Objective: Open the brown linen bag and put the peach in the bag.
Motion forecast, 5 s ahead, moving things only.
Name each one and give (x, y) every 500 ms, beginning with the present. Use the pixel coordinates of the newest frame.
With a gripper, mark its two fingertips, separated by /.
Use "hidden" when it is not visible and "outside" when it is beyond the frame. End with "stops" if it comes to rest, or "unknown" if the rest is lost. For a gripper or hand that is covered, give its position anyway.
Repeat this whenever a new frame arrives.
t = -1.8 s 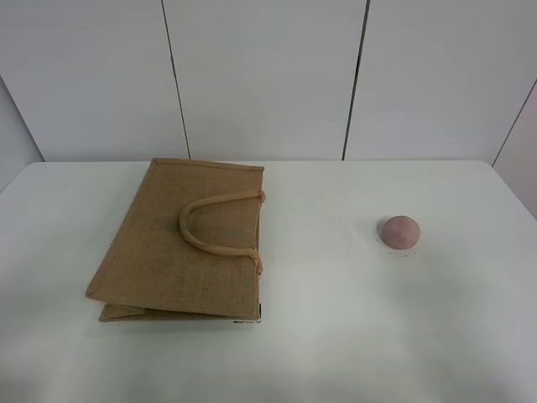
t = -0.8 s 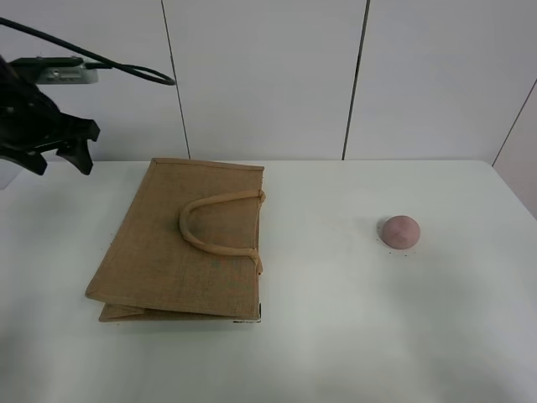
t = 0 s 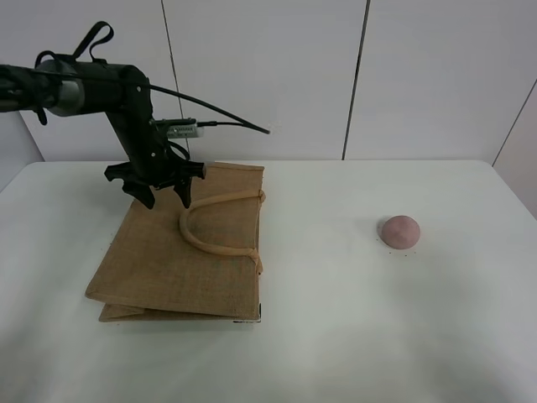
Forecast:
brown linen bag: (190, 242) (191, 243) (191, 245) (191, 246) (189, 240) (186, 235) (184, 229) stops
left gripper: (151, 208)/(187, 207) (157, 217)/(192, 216) (164, 225)/(196, 225) (170, 233)/(201, 233) (161, 182)/(185, 183) (150, 129)/(167, 131) (140, 76)/(150, 78) (137, 69)/(147, 71) stops
right gripper: outside outside outside outside outside outside outside (431, 222)/(496, 217) (406, 222)/(461, 220) (380, 223)/(428, 219) (375, 235)/(420, 230)

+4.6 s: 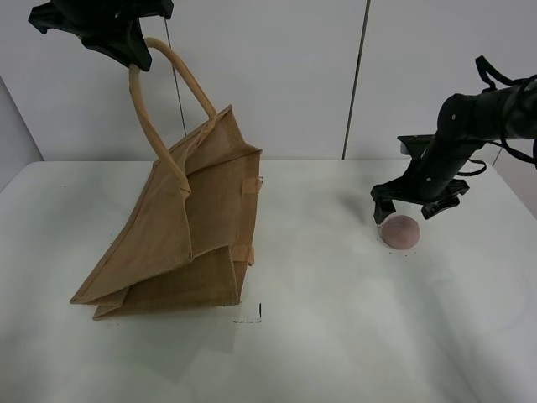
pink peach: (400, 232) (400, 232) (401, 230) (337, 213) (272, 196) (216, 190) (207, 210) (200, 219) stops
left gripper: (138, 68)/(148, 71) (138, 68)/(148, 71) (139, 68)/(149, 71) (137, 64)/(146, 67) (135, 61)/(144, 63) stops
right gripper: (378, 223)/(425, 219) (374, 237)/(419, 232) (390, 228)/(400, 223) (325, 210)/(335, 206) (261, 192)/(270, 188) (204, 185)/(213, 181) (186, 201)/(206, 196) (213, 200)/(254, 184) (304, 181)/(350, 169) (367, 169)/(415, 164) (403, 169)/(457, 165)

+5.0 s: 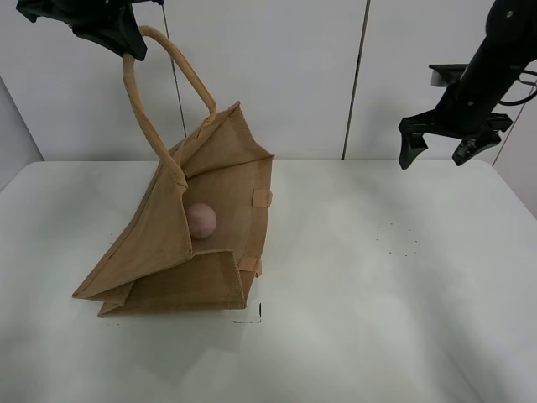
brown linen bag: (190, 226) (190, 226) (190, 226) (191, 231) (194, 244) stops
left gripper: (133, 58)/(143, 60) (133, 58)/(143, 60) (133, 59)/(143, 61) (147, 81)/(157, 83) (188, 163)/(197, 165) (169, 171)/(193, 174) (125, 164)/(163, 166) (80, 167)/(122, 167) (24, 226)/(51, 226) outside outside
right gripper: (403, 169)/(457, 165) (480, 289)/(524, 289) outside outside outside outside outside outside outside outside outside

